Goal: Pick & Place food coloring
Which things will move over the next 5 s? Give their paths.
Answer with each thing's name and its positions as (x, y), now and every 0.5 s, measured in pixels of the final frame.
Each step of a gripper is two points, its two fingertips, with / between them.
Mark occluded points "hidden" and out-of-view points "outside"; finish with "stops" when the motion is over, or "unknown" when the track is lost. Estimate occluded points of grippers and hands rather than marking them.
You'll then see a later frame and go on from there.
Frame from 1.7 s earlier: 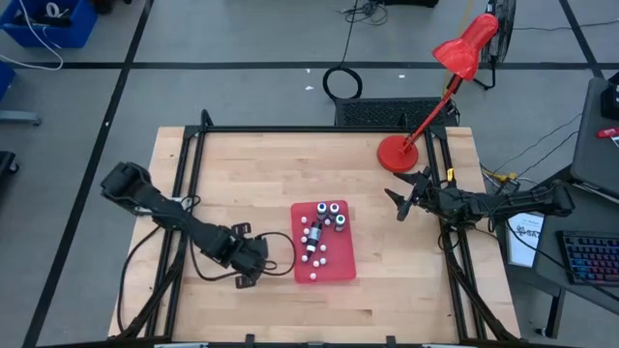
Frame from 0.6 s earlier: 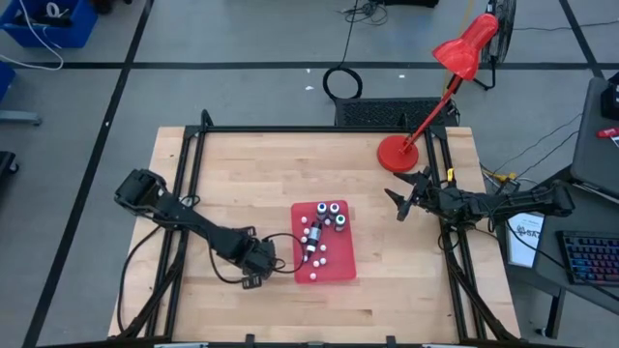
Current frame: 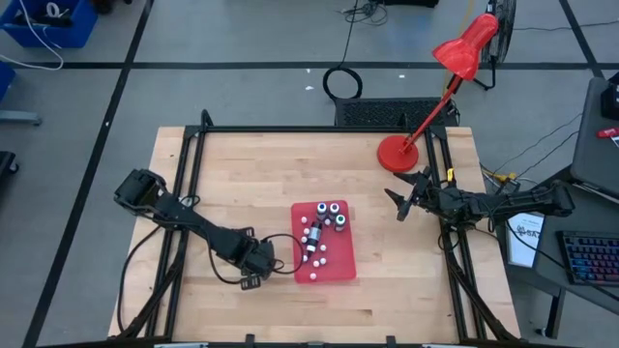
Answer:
robot's left gripper: (254, 258)/(255, 266) (260, 260)/(261, 264) (306, 254)/(306, 259) (339, 256)/(338, 260) (333, 267)/(333, 272) (329, 273)/(328, 278) (330, 271)/(328, 283) (343, 276)/(340, 290) (296, 280)/(296, 296) (265, 276)/(267, 292) (241, 255)/(246, 268)

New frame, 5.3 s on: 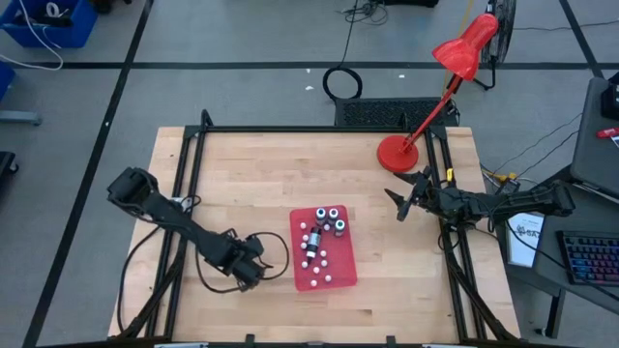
robot's left gripper: (241, 253)/(246, 265) (238, 244)/(243, 256) (227, 224)/(231, 236) (229, 218)/(231, 230) (233, 218)/(234, 230) (238, 222)/(238, 232) (262, 230)/(263, 235) (281, 234)/(282, 238) (303, 250)/(304, 254) (317, 247)/(318, 251) (325, 244)/(326, 248)
robot's right gripper: (385, 188)/(394, 174) (385, 188)/(393, 175) (385, 188)/(393, 175) (385, 188)/(393, 175) (385, 188)/(393, 175) (385, 188)/(393, 175) (385, 188)/(393, 175) (385, 188)/(393, 175) (385, 185)/(393, 175) (381, 203)/(382, 190) (379, 225)/(374, 210)

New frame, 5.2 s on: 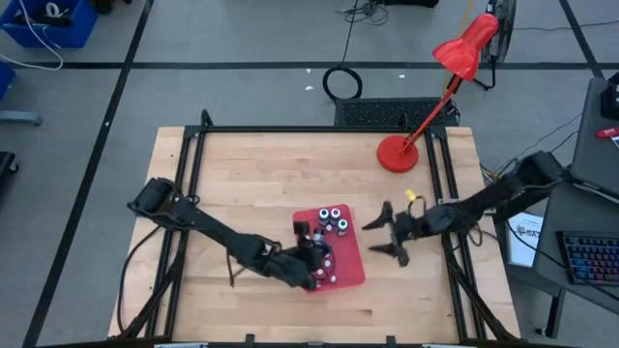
robot's left gripper: (330, 246)/(331, 249) (326, 254)/(326, 257) (329, 255)/(329, 259) (329, 256)/(329, 259) (343, 260)/(343, 263) (343, 258)/(343, 261) (343, 257)/(343, 265) (337, 255)/(339, 263) (348, 263)/(349, 271) (351, 248)/(352, 266) (358, 249)/(358, 267)
robot's right gripper: (366, 246)/(361, 228) (328, 269)/(326, 249) (324, 269)/(323, 249) (322, 264)/(321, 246) (321, 263)/(321, 247) (323, 265)/(323, 255) (325, 266)/(324, 263) (332, 259)/(332, 256) (345, 263)/(345, 260) stops

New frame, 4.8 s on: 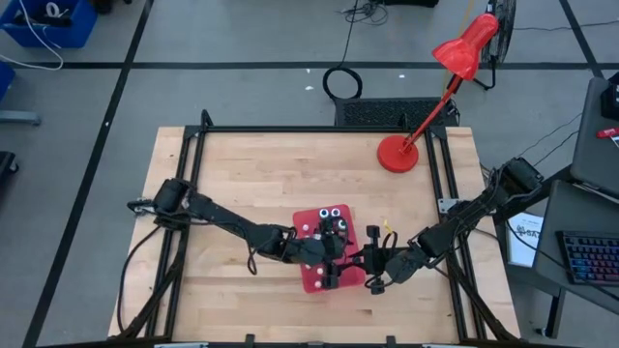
small food coloring bottle: hidden hidden hidden hidden hidden (318, 241) (318, 241) (319, 241) (319, 242) (321, 246) (338, 244)
robot's left gripper: (355, 244)/(357, 263) (360, 246)/(361, 263) (362, 251)/(362, 263) (357, 267)/(357, 271) (346, 260)/(346, 264) (316, 240)/(316, 244) (316, 241)/(316, 245) (318, 240)/(318, 244) (318, 242)/(318, 246) (320, 244)/(319, 249) (322, 233)/(321, 246)
robot's right gripper: (345, 262)/(345, 259) (345, 262)/(345, 259) (345, 262)/(345, 259) (347, 265)/(347, 254) (343, 268)/(343, 255) (333, 253)/(334, 240) (327, 242)/(326, 229) (316, 242)/(315, 229) (316, 242)/(315, 231) (317, 248)/(317, 246) (342, 252)/(342, 249)

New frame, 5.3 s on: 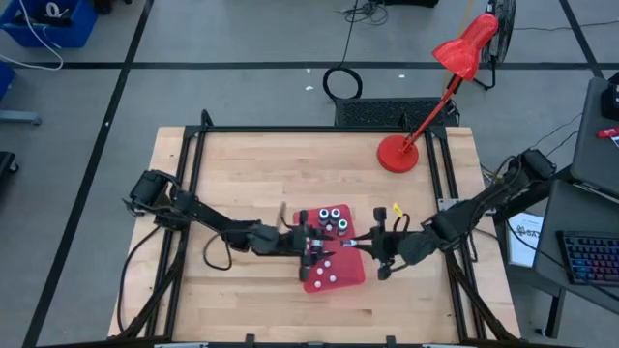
small food coloring bottle: (350, 243) (352, 243) (353, 244) (352, 245) (351, 246) (349, 239) (346, 231) (330, 229) stops
robot's left gripper: (336, 238)/(337, 251) (343, 241)/(344, 255) (349, 234)/(351, 246) (350, 235)/(352, 248) (349, 236)/(350, 248) (349, 240)/(349, 244) (352, 231)/(352, 235) (325, 227)/(325, 231) stops
robot's right gripper: (350, 243)/(350, 241) (354, 244)/(354, 241) (352, 246)/(352, 243) (351, 247)/(351, 245) (351, 247)/(351, 245) (352, 250)/(352, 241) (358, 247)/(359, 236) (335, 229)/(337, 219) (338, 222)/(337, 211) (326, 229)/(325, 218) (327, 229)/(326, 224)

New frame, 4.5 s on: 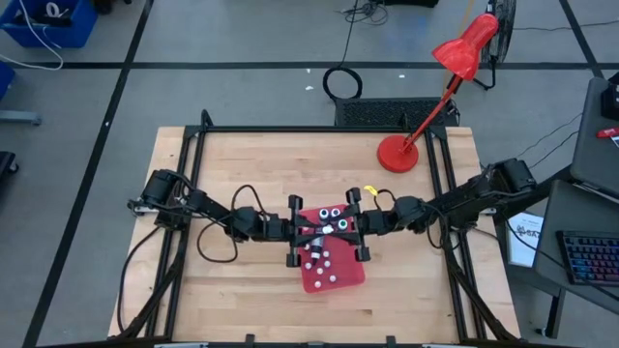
small food coloring bottle: (326, 230) (326, 230) (327, 231) (328, 233) (327, 235) (327, 237) stops
robot's left gripper: (326, 229)/(326, 233) (326, 229)/(326, 233) (327, 231)/(327, 236) (328, 232)/(328, 236) (329, 234)/(328, 238) (328, 239)/(328, 243) stops
robot's right gripper: (326, 229)/(325, 218) (327, 229)/(326, 224) (320, 235)/(319, 225) (317, 236)/(317, 226) (322, 238)/(322, 230) (323, 238)/(323, 231) (326, 242)/(325, 235) (329, 247)/(328, 239) (326, 245)/(326, 235) stops

